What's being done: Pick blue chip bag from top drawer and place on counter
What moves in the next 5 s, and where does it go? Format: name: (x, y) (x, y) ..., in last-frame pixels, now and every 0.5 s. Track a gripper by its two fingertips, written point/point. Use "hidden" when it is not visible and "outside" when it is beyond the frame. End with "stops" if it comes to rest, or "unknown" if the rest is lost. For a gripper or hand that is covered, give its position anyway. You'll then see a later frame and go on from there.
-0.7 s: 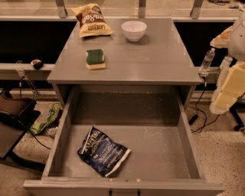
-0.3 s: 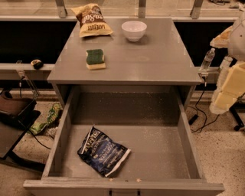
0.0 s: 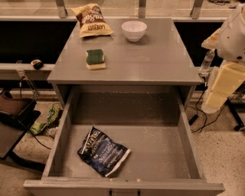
blue chip bag: (103, 152) (103, 152) (103, 152) (103, 152) (103, 152) (103, 152) (103, 152) (101, 152) (96, 152) (97, 135) (108, 101)
robot gripper: (208, 110)/(203, 45) (175, 118)/(171, 60) (161, 128)/(158, 73) (155, 138)/(155, 84) (149, 149)/(152, 96) (129, 159)/(132, 110) (112, 169)/(116, 124) (101, 173)/(106, 135) (96, 169)/(100, 146) (98, 150)/(101, 143) (108, 116)/(110, 110)

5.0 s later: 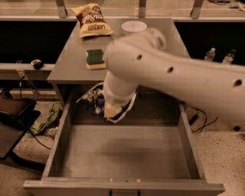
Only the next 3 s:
blue chip bag: (108, 101) (123, 75) (135, 47) (140, 40) (143, 42) (146, 49) (149, 56)
robot gripper: (108, 116)/(110, 110) (122, 86)/(124, 79) (132, 57)/(134, 51) (134, 50)/(137, 44) (134, 49)/(142, 38) (132, 51)/(146, 32) (130, 54)/(151, 26)

